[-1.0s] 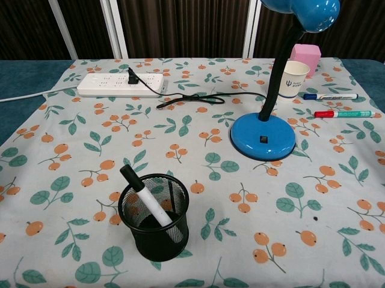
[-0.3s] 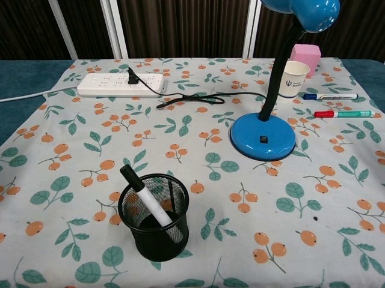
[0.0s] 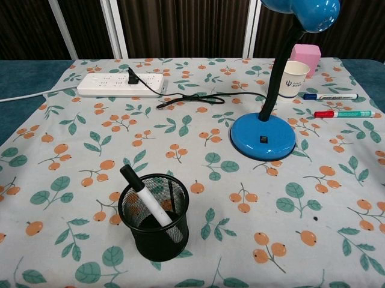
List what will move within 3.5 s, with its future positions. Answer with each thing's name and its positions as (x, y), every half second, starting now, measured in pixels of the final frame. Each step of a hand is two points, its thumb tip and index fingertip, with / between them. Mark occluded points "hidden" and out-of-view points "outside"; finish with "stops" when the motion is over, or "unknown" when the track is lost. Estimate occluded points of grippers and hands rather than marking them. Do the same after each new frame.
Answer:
silver and black robot hand: outside outside (321, 164)/(287, 127) (301, 168)/(270, 137) (290, 170)/(261, 140) (289, 170)/(261, 139) (305, 150)/(276, 116) outside

